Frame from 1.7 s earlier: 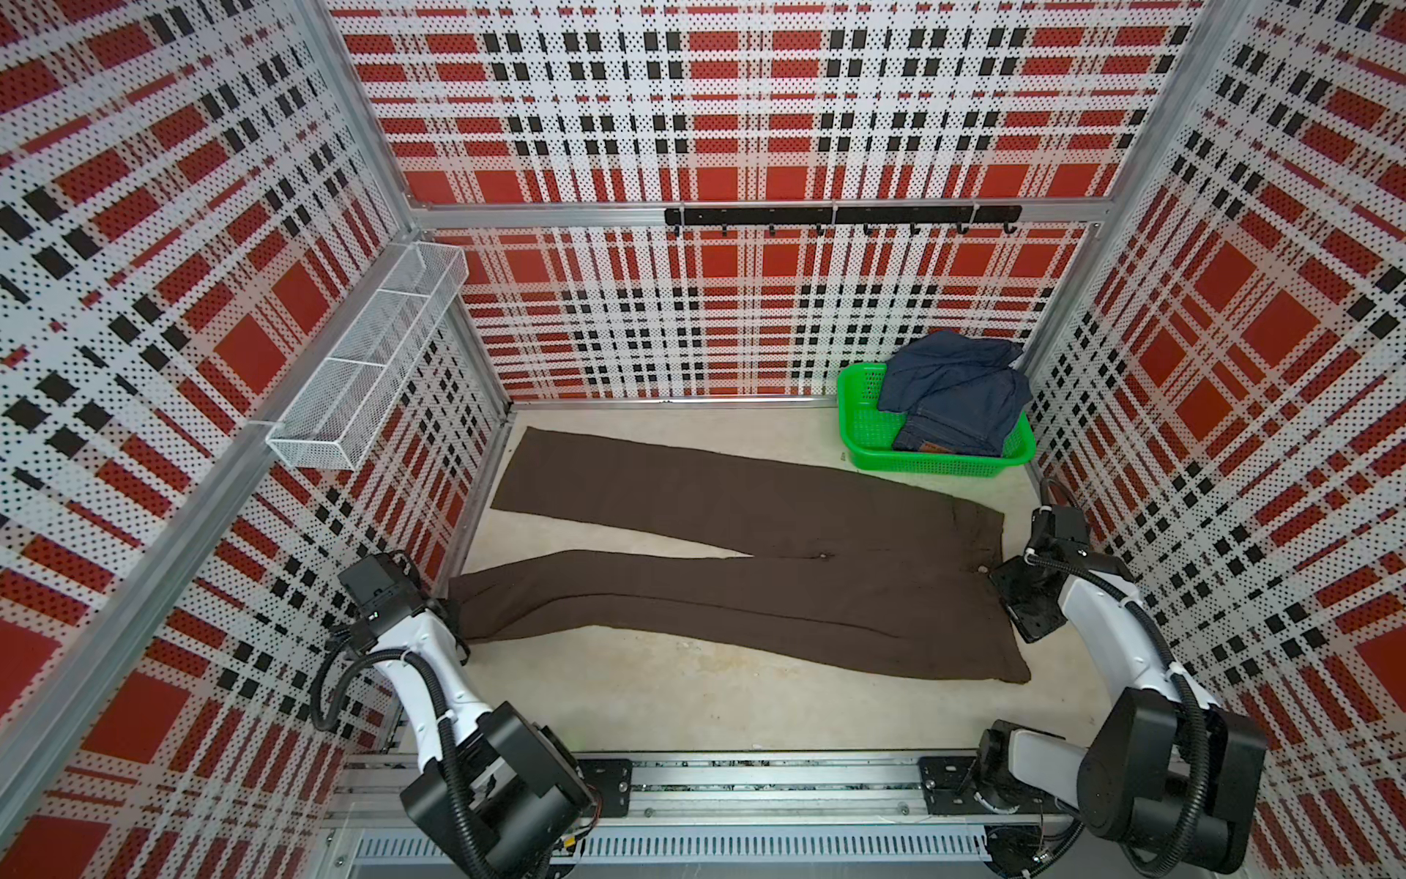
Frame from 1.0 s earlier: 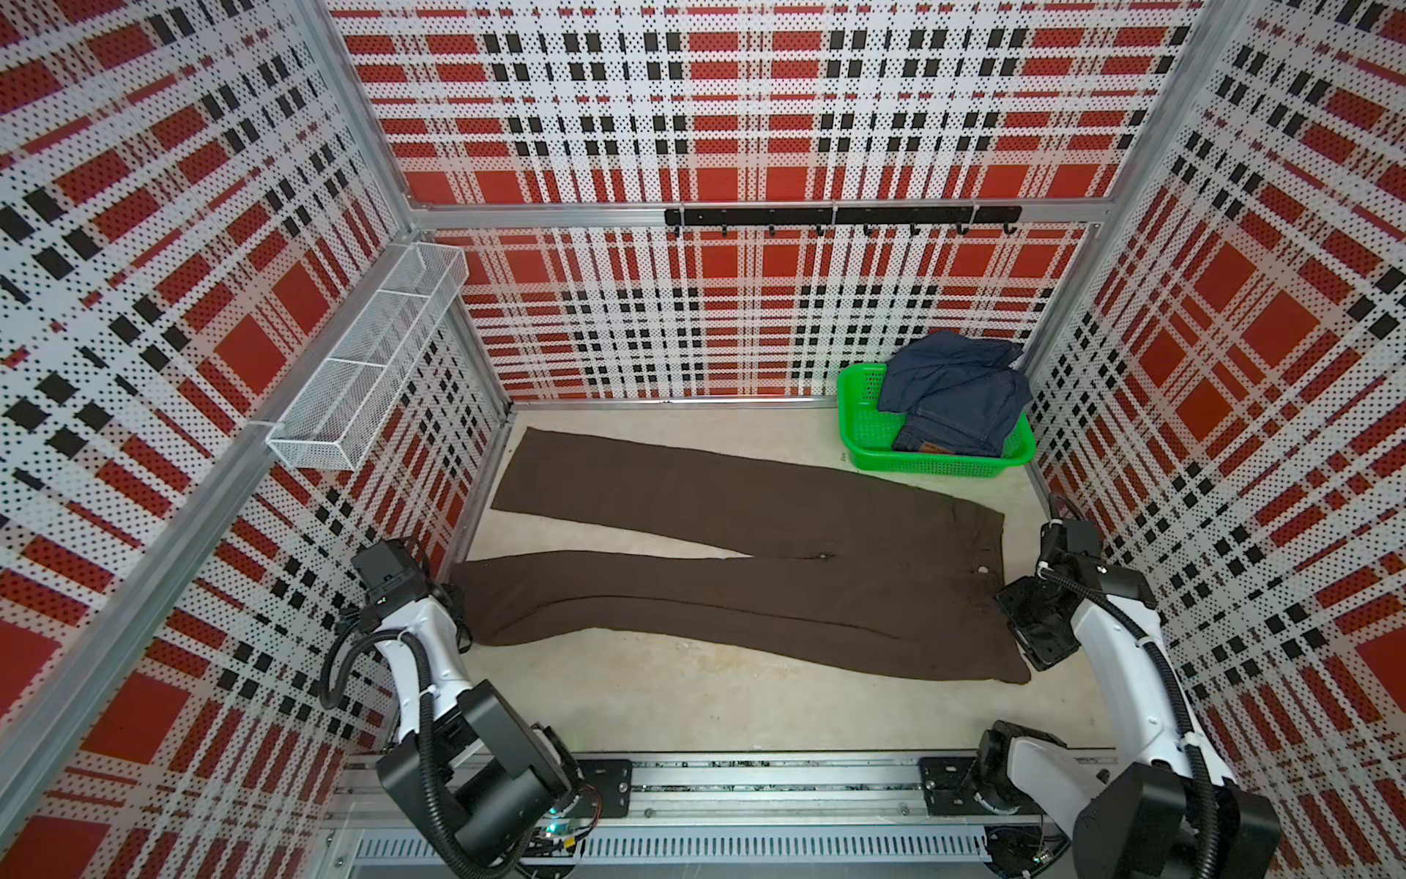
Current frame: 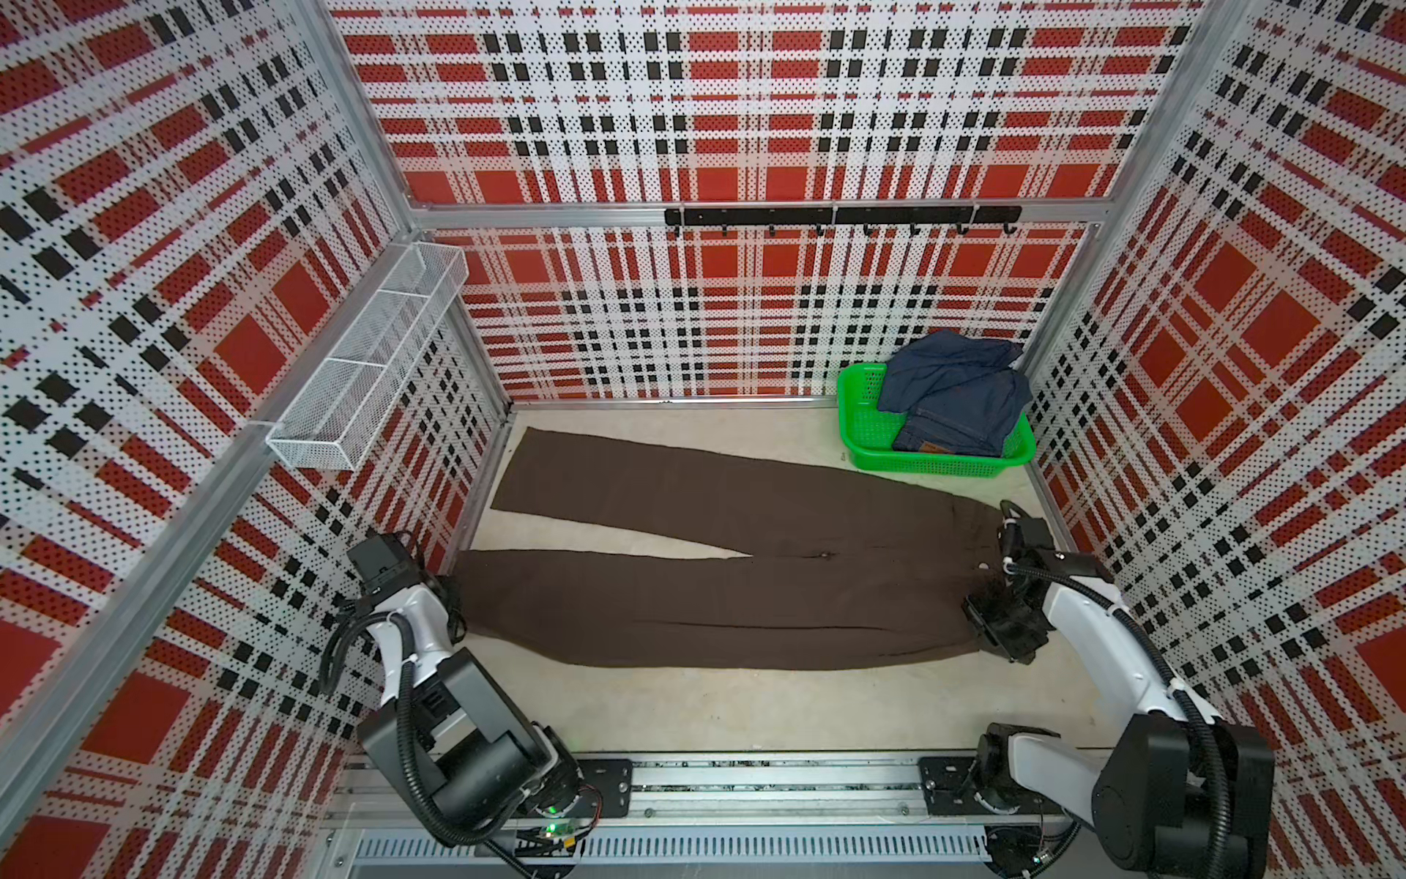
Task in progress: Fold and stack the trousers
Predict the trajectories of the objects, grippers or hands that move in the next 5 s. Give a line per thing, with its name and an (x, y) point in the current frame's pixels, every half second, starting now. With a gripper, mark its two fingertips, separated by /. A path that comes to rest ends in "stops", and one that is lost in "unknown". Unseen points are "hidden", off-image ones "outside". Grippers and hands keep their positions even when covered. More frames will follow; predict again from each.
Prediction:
robot's left gripper: (445, 617)/(445, 615) (435, 562)/(436, 560) (439, 648)/(439, 646) (426, 674)/(431, 642) (458, 610)/(467, 580) (516, 620)/(521, 608) (525, 620)/(526, 619) (525, 610)/(533, 594) (567, 470)/(586, 452) (615, 457)/(632, 448) (583, 471)/(600, 460)
robot's right gripper: (980, 640)/(981, 640) (1011, 554)/(1012, 555) (1014, 651)/(1014, 652) (1019, 662)/(1019, 663) (1008, 563)/(1045, 621) (989, 558)/(996, 569) (973, 563)/(974, 563) (986, 542)/(994, 553) (992, 508)/(1002, 521) (985, 521)/(991, 527) (983, 525)/(990, 533)

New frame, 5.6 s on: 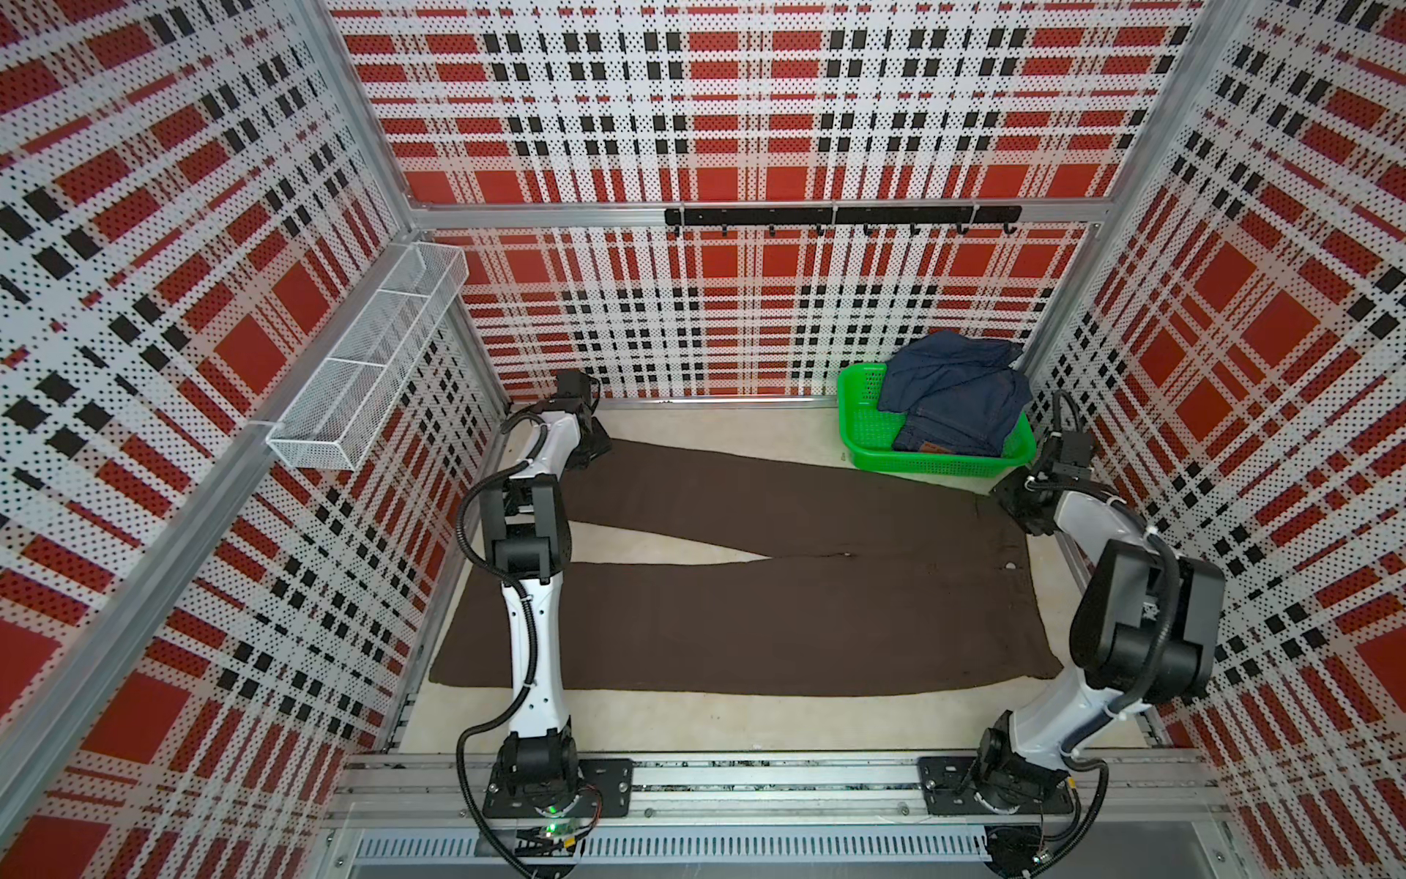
robot's left gripper: (581, 460)/(602, 448) (576, 401)/(601, 385) (592, 413)/(615, 397) (603, 403)/(627, 388) (594, 406)/(619, 390) (580, 407)/(604, 391) (570, 409)/(594, 393) (570, 410)/(594, 394) (561, 446)/(580, 433) (551, 477)/(567, 467) (545, 503)/(556, 497)
robot's right gripper: (997, 492)/(1014, 511) (1040, 459)/(1062, 485) (1021, 478)/(1041, 500) (1012, 498)/(1030, 521) (1014, 496)/(1028, 515) (1007, 505)/(1015, 516) (1013, 499)/(1014, 500) (1014, 503)/(1016, 505) (1004, 503)/(1005, 504) (1010, 520)/(1011, 522) (1020, 533)/(1021, 535)

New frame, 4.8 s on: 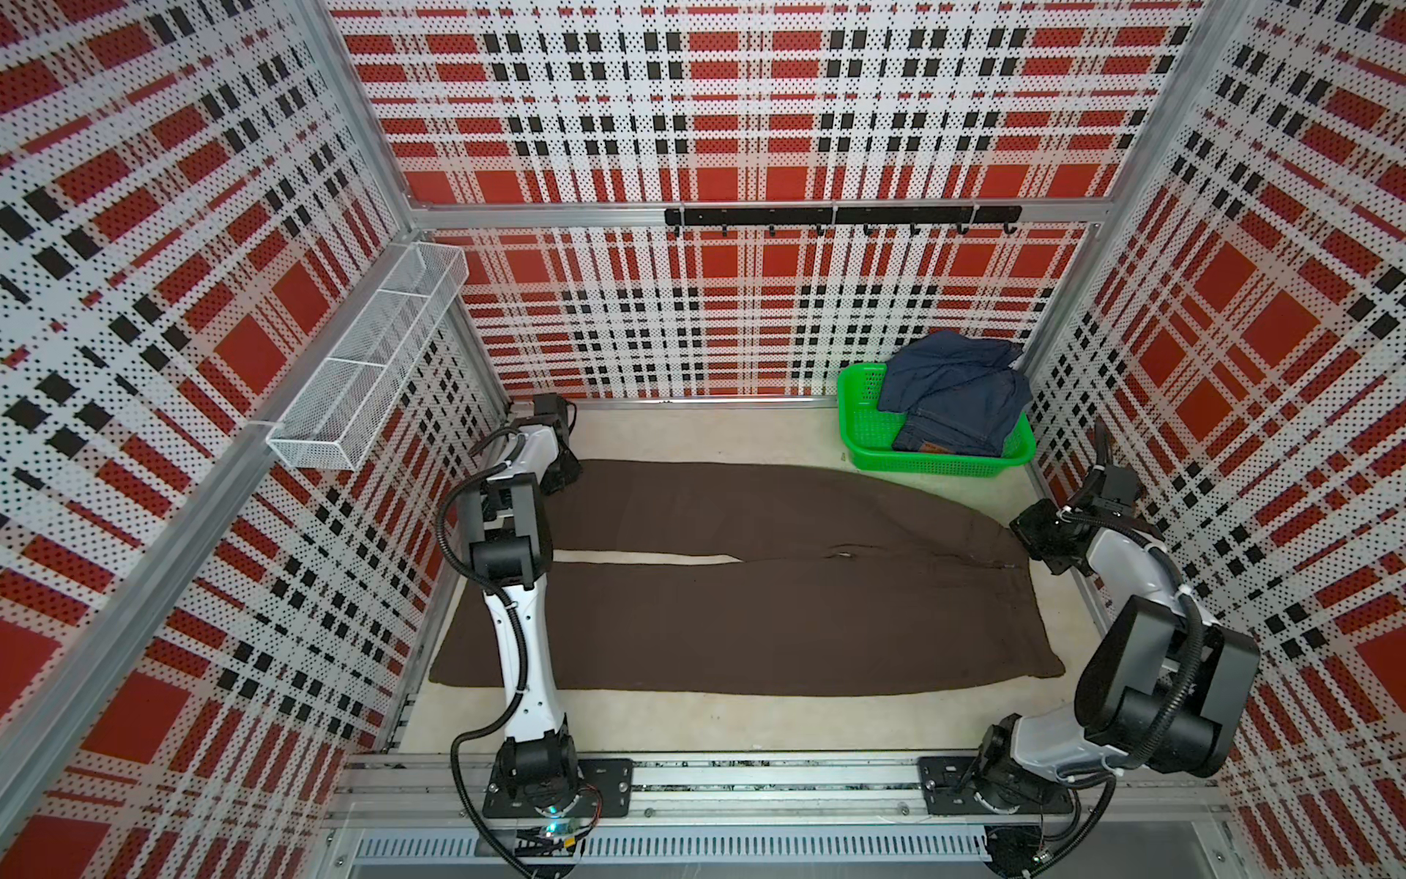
robot's left gripper: (545, 493)/(560, 484) (536, 485)/(559, 473) (535, 469)/(560, 451) (544, 483)/(559, 458) (542, 483)/(551, 458) (541, 486)/(550, 468) (549, 488)/(553, 482) (552, 483)/(553, 482) (532, 423)/(532, 422) (520, 422)/(520, 420) (535, 415)/(535, 414)
robot's right gripper: (1015, 533)/(1017, 535) (1023, 535)/(1024, 537) (1025, 531)/(1026, 532) (1025, 531)/(1026, 533) (1021, 529)/(1022, 531) (1038, 531)/(1039, 532) (1043, 536)/(1044, 538) (1042, 533)/(1043, 535) (1036, 526)/(1037, 527) (1050, 479)/(1050, 481) (1035, 466)/(1036, 468)

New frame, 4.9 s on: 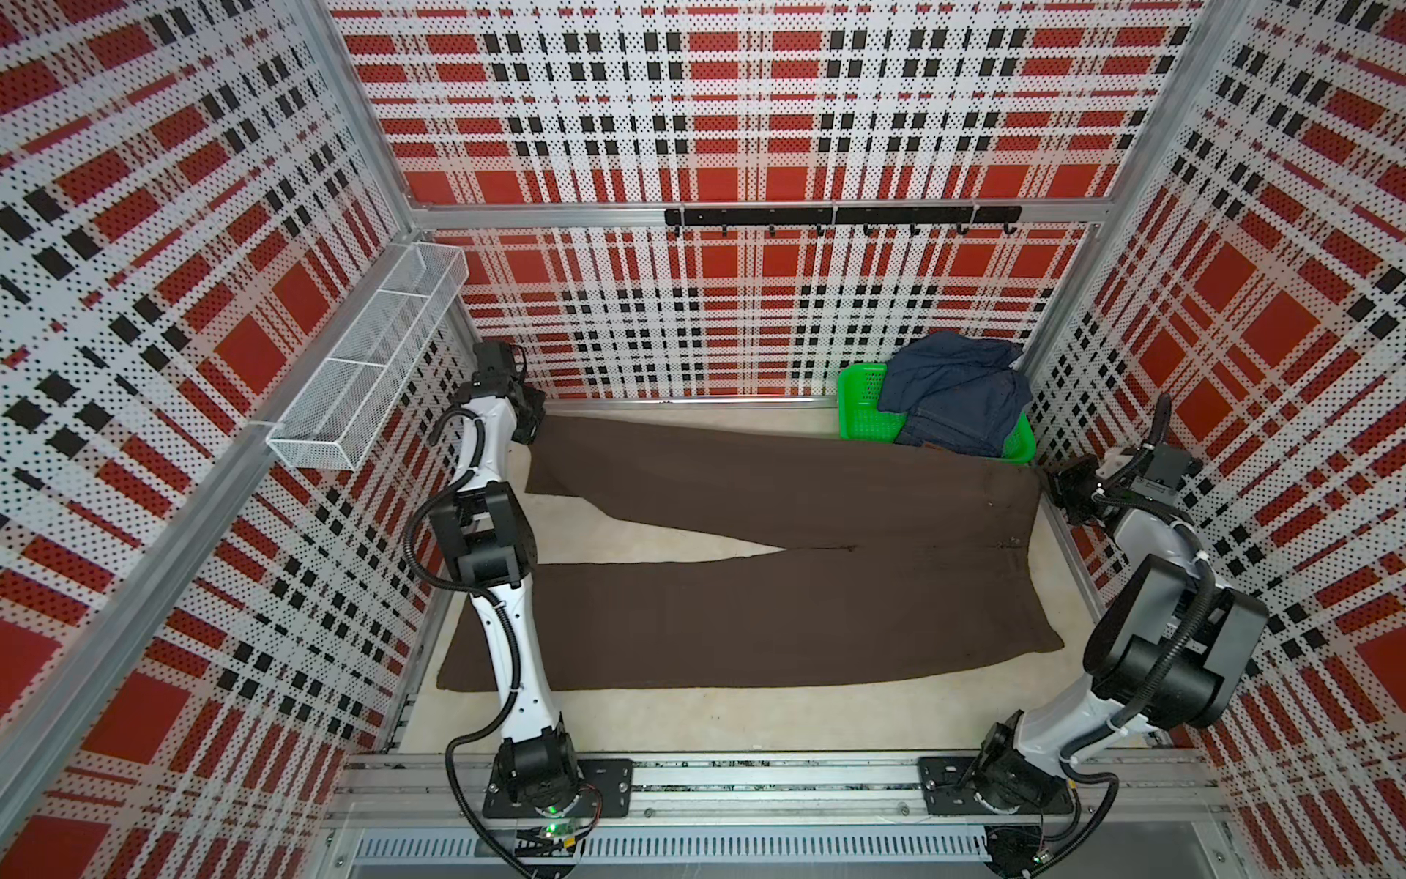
brown trousers: (769, 556) (769, 562) (769, 570) (767, 587) (767, 587) (767, 587) (767, 587) (767, 587) (767, 587) (765, 577) (764, 565)
robot's left gripper: (534, 419)/(534, 417) (533, 434)/(534, 433) (525, 456)/(526, 455) (524, 499)/(525, 498) (537, 497)/(538, 496) (543, 497)/(544, 495) (544, 496)/(545, 495) (545, 496)/(545, 494) (548, 495)/(548, 494) (541, 482)/(542, 481) (511, 453)/(511, 451)
robot's right gripper: (1039, 469)/(1039, 471) (1044, 468)/(1044, 470) (1038, 515)/(1038, 516) (1026, 563)/(1033, 577) (1055, 514)/(1068, 539) (1024, 534)/(1037, 557) (1023, 518)/(1038, 542) (1014, 525)/(1026, 543) (1019, 517)/(1024, 524) (1040, 486)/(1040, 487) (1042, 458)/(1042, 459)

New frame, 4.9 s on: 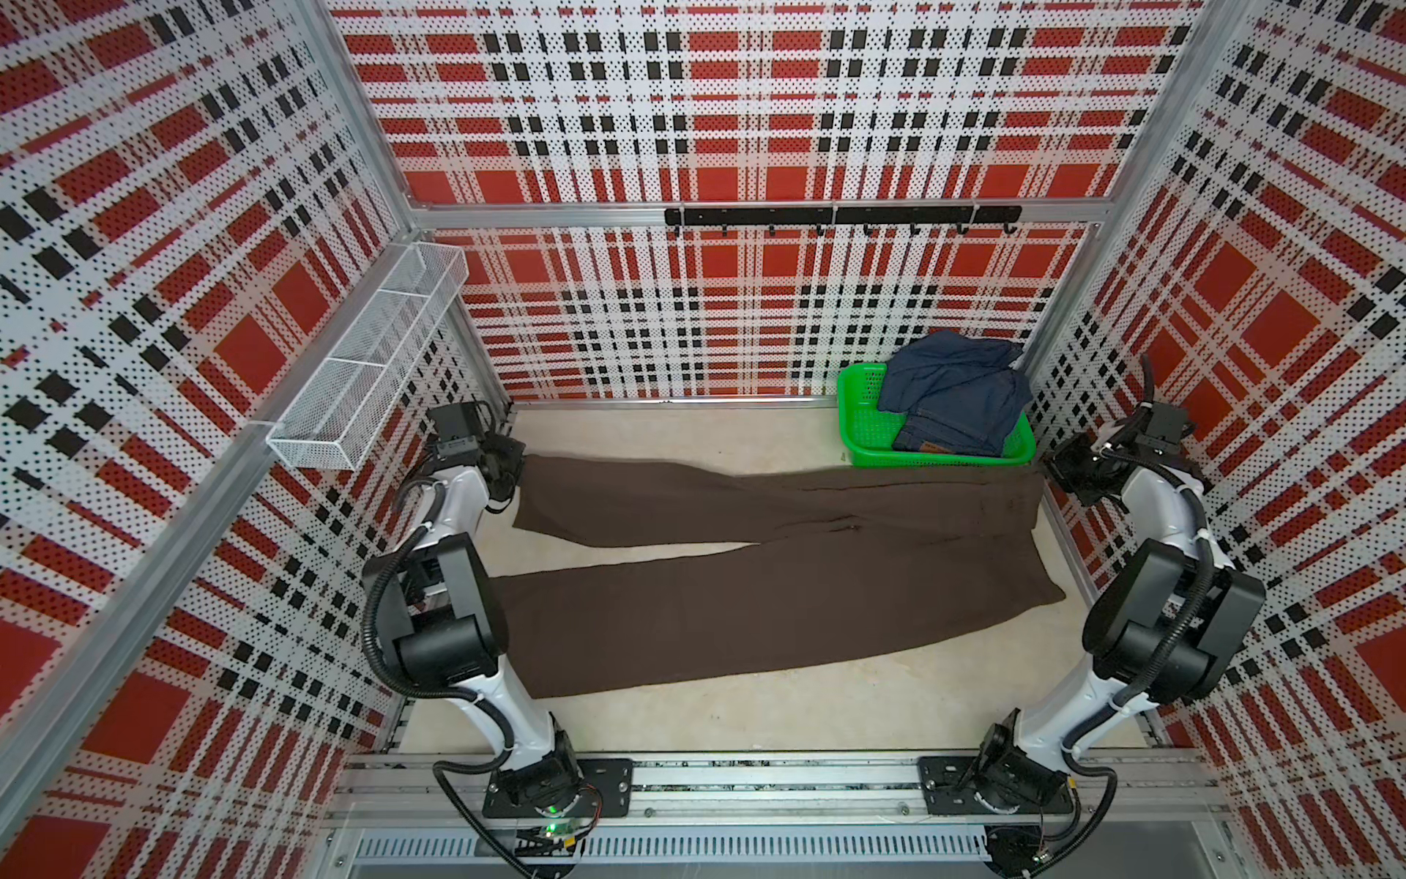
robot's left gripper: (515, 462)/(516, 461) (511, 439)/(511, 437) (521, 453)/(521, 452) (523, 458)/(523, 457) (523, 458)/(523, 457) (523, 458)/(523, 457) (520, 457)/(521, 456) (501, 436)/(501, 435) (508, 429)/(508, 428) (511, 480)/(511, 478) (509, 554)/(510, 552)
robot's right gripper: (1042, 463)/(1043, 464) (1041, 430)/(1041, 431) (1014, 467)/(1014, 468) (996, 475)/(1005, 493) (996, 496)/(1007, 514) (1005, 499)/(1006, 500) (1009, 487)/(1010, 489) (1061, 421)/(1061, 423) (1053, 414)/(1053, 416) (1065, 449)/(1066, 451) (1072, 483)/(1072, 484)

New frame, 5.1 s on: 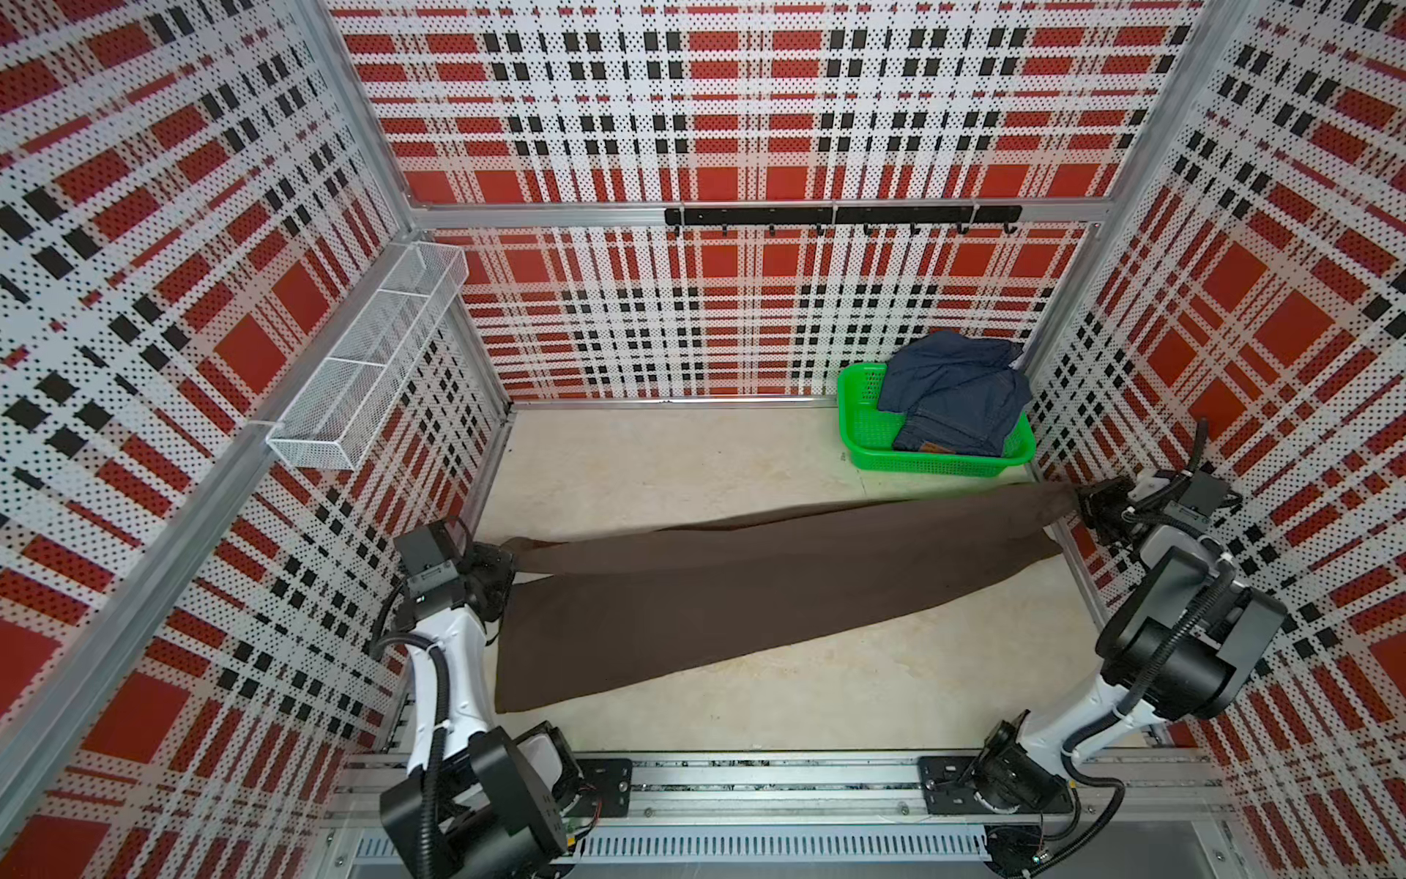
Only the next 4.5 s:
brown trousers: (762, 589) (765, 590) (767, 591) (767, 591) (766, 591) (764, 590) (762, 579) (762, 558) (762, 579) (762, 583)
robot's left gripper: (507, 566)/(507, 565) (504, 618)/(505, 616) (510, 616)/(510, 614) (516, 606)/(516, 605) (514, 600)/(514, 599) (514, 600)/(514, 598) (505, 566)/(505, 564) (502, 465)/(502, 464) (514, 574)/(515, 573) (493, 559)/(493, 557)
robot's right gripper: (1072, 489)/(1072, 491) (1073, 527)/(1073, 529) (1096, 535)/(1102, 558) (1060, 576)/(1062, 597) (1045, 570)/(1046, 588) (1041, 570)/(1041, 571) (1070, 487)/(1070, 488) (1055, 424)/(1055, 425) (1037, 511)/(1037, 513) (1038, 516)/(1038, 518)

